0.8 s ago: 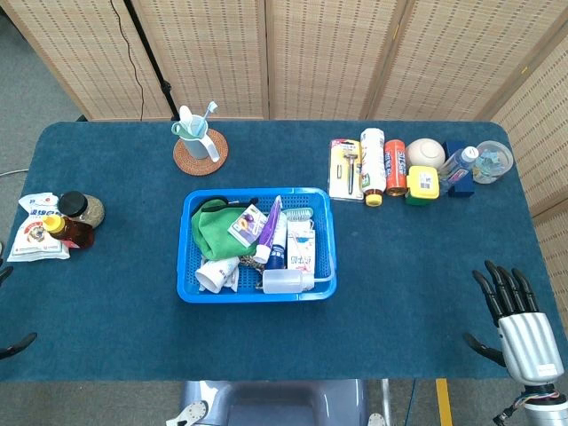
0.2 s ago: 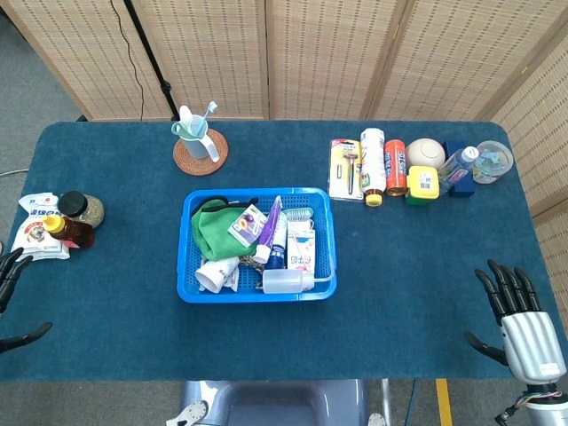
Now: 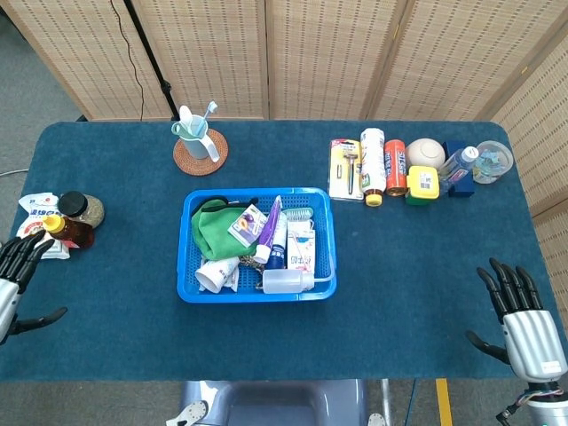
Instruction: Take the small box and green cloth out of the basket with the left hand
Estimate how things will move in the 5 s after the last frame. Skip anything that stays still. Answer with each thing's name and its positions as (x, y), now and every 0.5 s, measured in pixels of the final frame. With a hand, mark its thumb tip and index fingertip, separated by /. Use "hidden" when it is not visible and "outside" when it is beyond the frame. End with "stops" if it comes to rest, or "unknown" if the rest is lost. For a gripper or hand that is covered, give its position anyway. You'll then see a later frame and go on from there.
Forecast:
small purple and white box: (248, 225) (248, 225) (248, 225) (248, 225) (248, 225) (248, 225) (249, 226) (250, 226) (245, 222) (211, 207) (156, 201)
left robot hand: (67, 309)/(53, 241) (127, 266)/(135, 201) (183, 253)/(198, 190) (229, 244)/(251, 185) (232, 244)/(257, 190) (230, 241)/(256, 195) (235, 237)/(260, 196) (240, 235)/(263, 199) (235, 233)/(251, 207) (199, 219)/(214, 191) (146, 215)/(154, 185)
right robot hand: (467, 332)/(477, 268) (470, 328)/(484, 264) (472, 325)/(485, 260) (474, 322)/(487, 257) (474, 321)/(487, 256) (475, 320)/(490, 254) (476, 319)/(492, 254) (476, 319)/(493, 254) (476, 319)/(493, 253) (475, 321)/(490, 255) (471, 324)/(485, 257)

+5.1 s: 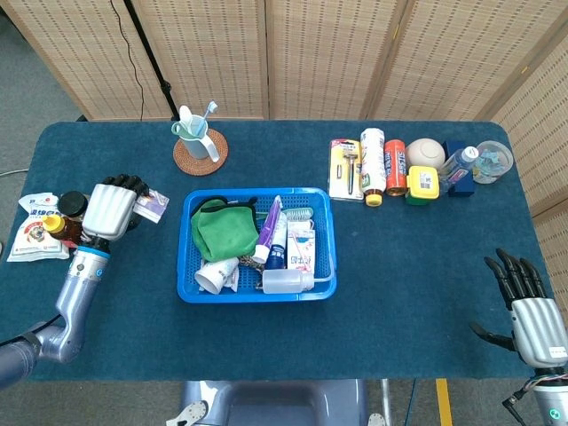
small purple and white box: (148, 204) (142, 220) (142, 220) (142, 219) (142, 219) (142, 219) (142, 219) hidden (142, 219) stops
green cloth: (225, 229) (225, 229) (225, 229) (225, 229) (226, 230) (225, 230) (209, 229) (141, 225) (117, 232) (91, 252) (78, 273)
purple tube with white cap: (267, 231) (267, 231) (267, 231) (267, 231) (267, 231) (266, 231) (255, 234) (253, 239) stops
left robot hand: (139, 218)/(146, 188) (147, 235)/(156, 179) (190, 249)/(209, 191) (211, 254)/(235, 205) (216, 247)/(234, 223) (216, 245)/(228, 230) (188, 230)/(203, 203) (115, 224)/(128, 192) (91, 223)/(103, 184) (63, 239)/(61, 187) (65, 254)/(57, 191)
right robot hand: (470, 324)/(485, 257) (470, 325)/(484, 258) (472, 323)/(487, 258) (474, 322)/(490, 256) (473, 322)/(490, 256) (473, 323)/(490, 256) (472, 325)/(487, 258) (469, 328)/(483, 261) (468, 330)/(481, 263) (467, 331)/(479, 264) (464, 333)/(475, 265)

